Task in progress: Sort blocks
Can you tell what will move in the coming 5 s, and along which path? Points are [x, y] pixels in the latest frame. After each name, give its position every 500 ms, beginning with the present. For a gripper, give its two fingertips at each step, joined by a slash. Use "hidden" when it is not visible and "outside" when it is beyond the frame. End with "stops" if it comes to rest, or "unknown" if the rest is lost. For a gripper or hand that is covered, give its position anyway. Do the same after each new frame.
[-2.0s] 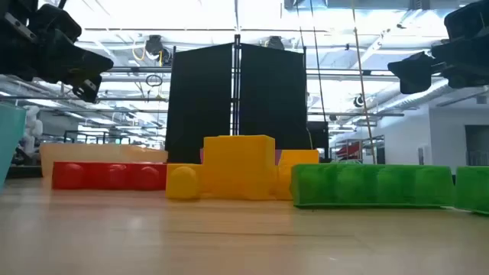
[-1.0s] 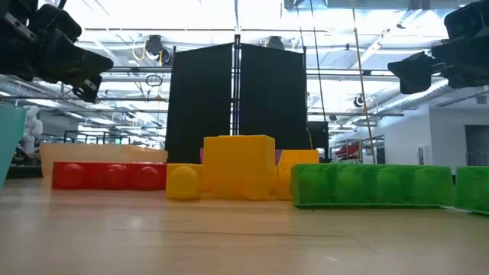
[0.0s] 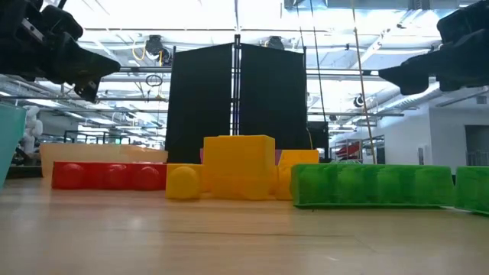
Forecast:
red block: [78, 176] [78, 176] [78, 176] [78, 176] [78, 176] [78, 176] [78, 176] [79, 173] [80, 165] [82, 157] [183, 91]
robot's left gripper: [120, 63]/[120, 63] [116, 2]/[116, 1] [121, 14]/[121, 13] [118, 8]/[118, 7] outside [155, 73]/[152, 49] [107, 115]/[113, 109] [77, 162]/[80, 157] [72, 196]/[74, 197] [77, 165]/[80, 162] [190, 99]/[199, 92]
robot's right gripper: [405, 64]/[378, 74] [397, 60]/[375, 72] [395, 10]/[375, 46] [386, 13]/[375, 48] outside/[387, 4] [385, 0]/[377, 35] [378, 15]/[372, 48] [377, 21]/[372, 53] [377, 23]/[372, 55] [378, 33]/[374, 64] [378, 34]/[374, 65]

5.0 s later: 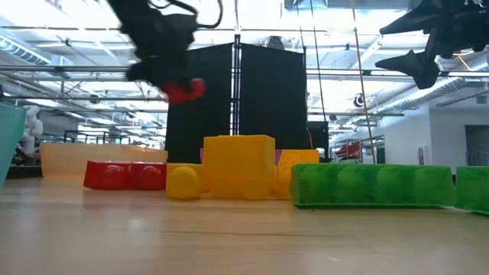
red block: [183, 91] [220, 116] hidden hidden hidden hidden hidden hidden hidden hidden hidden
green block: [478, 190] [478, 190] [478, 190] [478, 190] [478, 190] [478, 190] [478, 191] [477, 192] [386, 64] hidden hidden
long green block: [372, 186] [372, 186] [372, 186] [372, 186] [372, 186] [372, 186] [372, 186] [372, 186] [357, 185] stops
robot's left gripper: [190, 99]/[199, 92] [225, 123]/[234, 119] [233, 126]/[255, 119] [239, 96]/[258, 70] outside outside [84, 36]/[95, 10] [79, 46]/[90, 21] outside outside outside
robot's right gripper: [378, 34]/[374, 65] [378, 34]/[374, 65] [381, 37]/[376, 68] [403, 101]/[397, 132] [474, 120]/[480, 159] [443, 150]/[473, 164] outside outside [315, 39]/[331, 55] outside outside

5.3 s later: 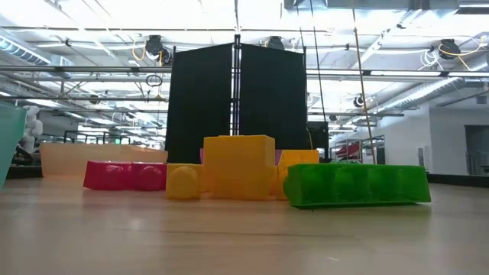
robot's left gripper: outside outside outside outside outside outside outside outside outside outside [60, 101]/[65, 71]
robot's right gripper: outside outside outside outside outside outside outside outside outside outside [265, 6]/[278, 25]

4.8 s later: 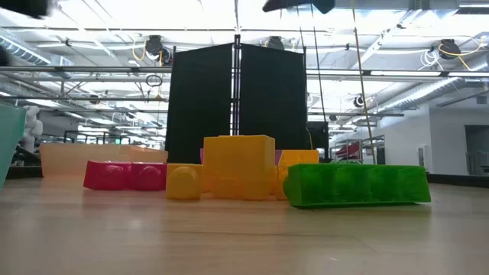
red block: [109, 175] [109, 175] [109, 175] [105, 175] [161, 118] [216, 105] hidden hidden hidden hidden hidden
red block: [150, 176] [150, 176] [150, 176] [151, 177] [159, 178] stops
robot's left gripper: outside [104, 133]/[123, 117] [112, 173]/[136, 168] [107, 191]/[126, 190] [159, 133]/[174, 124] [227, 103]/[237, 98] [228, 133]/[247, 125] [272, 97]/[286, 81] [302, 110]/[309, 96] [312, 145]/[318, 137] [300, 169]/[306, 167]
robot's right gripper: outside/[264, 10] [273, 18]/[287, 33] [278, 24]/[292, 38] [278, 24]/[292, 38] [283, 2]/[297, 20] outside outside outside outside outside outside

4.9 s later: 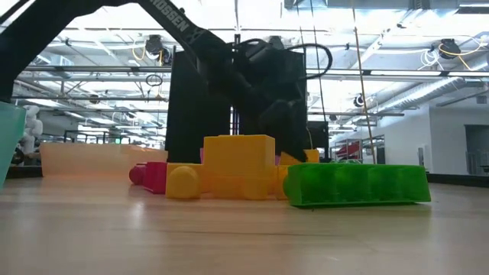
yellow block: [299, 165] [299, 165] [302, 164] [302, 157] [300, 146] [244, 106] [157, 117] hidden hidden hidden hidden
robot's left gripper: [301, 163]/[308, 161] [302, 172]/[307, 170] [310, 162]/[313, 160] [308, 159]/[311, 158] [306, 134]/[310, 131] [247, 94]/[250, 91] [152, 110]/[156, 110] [123, 121]/[131, 124] [143, 122]/[151, 115] [148, 126]/[162, 123] [141, 155]/[160, 159]

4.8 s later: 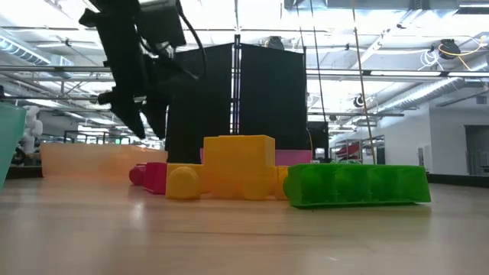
red block: hidden hidden hidden [198, 136] [224, 121] hidden hidden hidden hidden hidden hidden
red block: [148, 175] [147, 175] [142, 175] [140, 175] [140, 175] [140, 175] [140, 175] [140, 175] [140, 174] [141, 174] [160, 136]
robot's left gripper: [144, 142]/[163, 142] [144, 176]/[163, 181] [152, 177]/[164, 178] [212, 120]/[223, 119] [222, 130]/[233, 128] [236, 121]/[253, 109] [188, 103]/[178, 86] [164, 144]/[149, 140] [147, 181]/[133, 183] [146, 185]/[142, 184] [165, 142]/[166, 137]

